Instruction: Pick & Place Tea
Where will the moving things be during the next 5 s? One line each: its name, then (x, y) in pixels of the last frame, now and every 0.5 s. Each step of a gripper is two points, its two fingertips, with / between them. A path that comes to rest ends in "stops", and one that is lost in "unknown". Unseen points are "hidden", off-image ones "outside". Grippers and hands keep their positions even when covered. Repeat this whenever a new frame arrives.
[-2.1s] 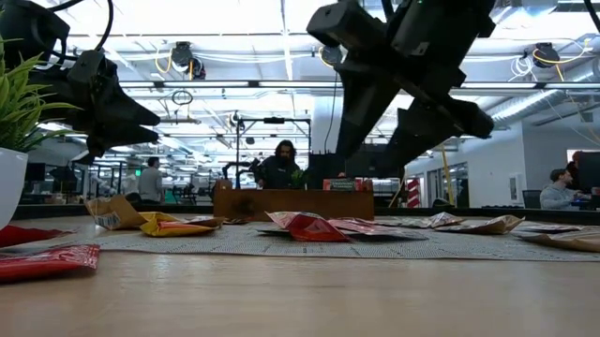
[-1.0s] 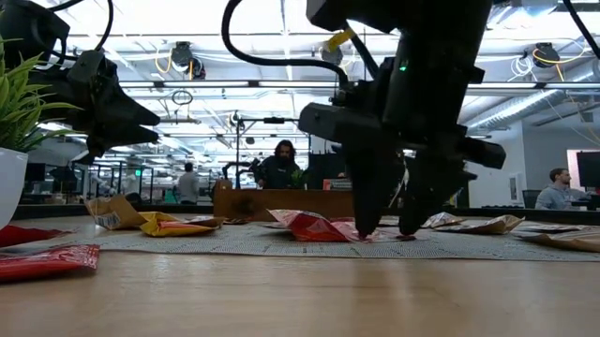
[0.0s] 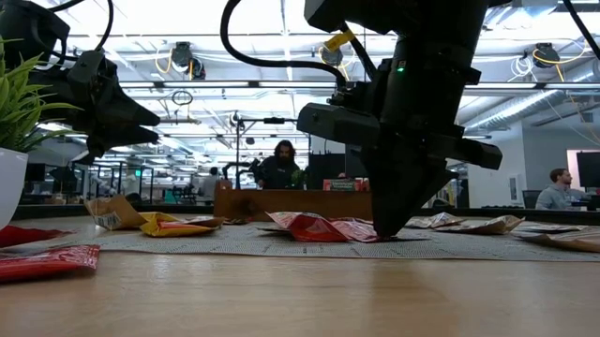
robot's right gripper: (387, 243)/(387, 243) (379, 242)/(382, 242) (379, 229)/(396, 228) (350, 152)/(351, 154) (352, 143)/(328, 136) (353, 140)/(332, 135) (316, 110)/(307, 123) (286, 109)/(278, 129) (282, 162)/(274, 177) (272, 188)/(263, 203) (276, 199)/(267, 216)

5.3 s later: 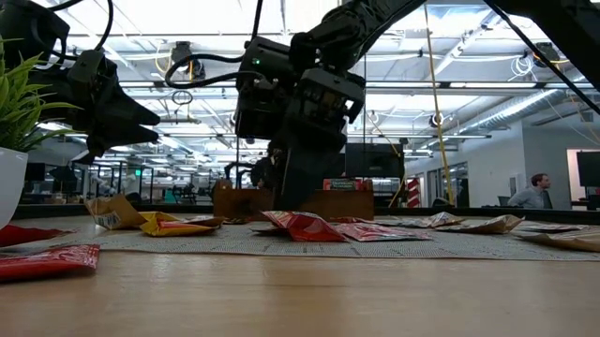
puffy red tea packet: (304, 227) (304, 227) (309, 228) (314, 228) (315, 228) (315, 228) (315, 228) (316, 229) (317, 231) (317, 232) (322, 228)
flat dark tea packet: (291, 229) (293, 231) (296, 231) (303, 230) (310, 229) stops
robot's right gripper: (286, 205)/(276, 223) (294, 220)/(283, 232) (294, 240)/(294, 240) (290, 225)/(289, 226) (277, 175)/(275, 187) (304, 169)/(298, 190) (318, 206)/(311, 216) (303, 207)/(299, 210) (313, 228)/(305, 225) (319, 257)/(311, 251) (303, 251)/(303, 251)

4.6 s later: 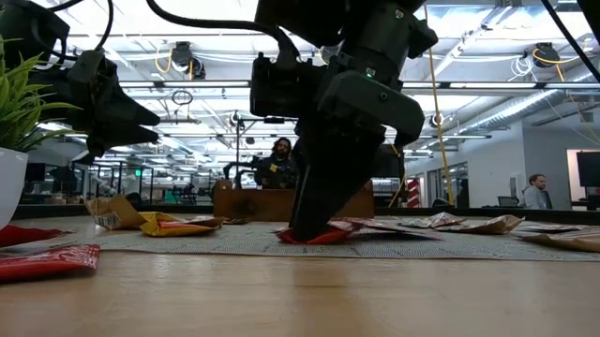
puffy red tea packet: (317, 232) (323, 227) (328, 145) (346, 86) (354, 92) (358, 113) (354, 137) (350, 161) (346, 185) (345, 190) (345, 191)
robot's right gripper: (319, 258)/(314, 253) (300, 240)/(300, 239) (291, 134)/(291, 134) (322, 77)/(322, 77) (339, 82)/(339, 82) (339, 109)/(339, 109) (361, 149)/(361, 149) (328, 146)/(328, 146) (332, 176)/(332, 176) (331, 179)/(330, 175) (310, 149)/(311, 142)

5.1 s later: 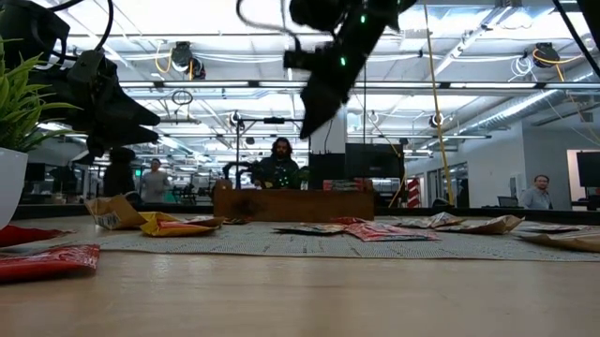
robot's right gripper: (300, 135)/(304, 130) (282, 75)/(290, 83) (284, 34)/(287, 50) outside/(325, 27) (388, 59)/(374, 76) (368, 63)/(358, 79) (352, 67)/(347, 83) (338, 124)/(343, 133) (353, 174)/(361, 178) (379, 230)/(379, 224) (388, 244)/(386, 238)

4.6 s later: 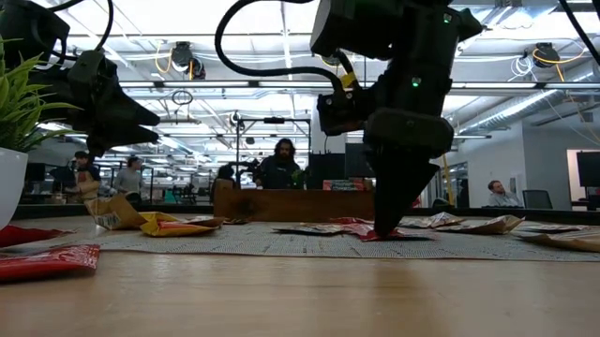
flat red tea packet: (383, 232) (383, 231) (384, 230) (397, 175) (414, 122) (371, 66) (349, 86) (337, 105) (338, 142) (339, 171) (340, 184)
robot's right gripper: (381, 238)/(380, 230) (388, 243)/(387, 240) (384, 236)/(384, 236) (391, 179)/(391, 179) (405, 117)/(405, 117) (357, 58)/(357, 58) (341, 80)/(341, 80) (331, 84)/(331, 84) (339, 130)/(339, 130) (336, 154)/(336, 154) (342, 172)/(342, 172)

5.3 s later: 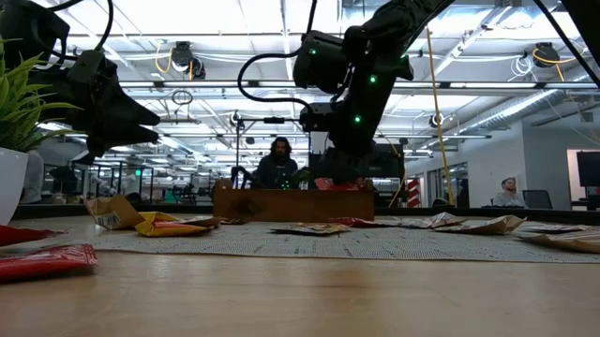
robot's right gripper: (335, 174)/(336, 173) (331, 171)/(336, 163) (325, 118)/(331, 110) (317, 74)/(324, 67) (324, 48)/(331, 46) (331, 50)/(345, 58) (332, 62)/(351, 73) (323, 115)/(344, 120) (320, 155)/(341, 155) (347, 202)/(367, 195) (334, 211)/(354, 207)

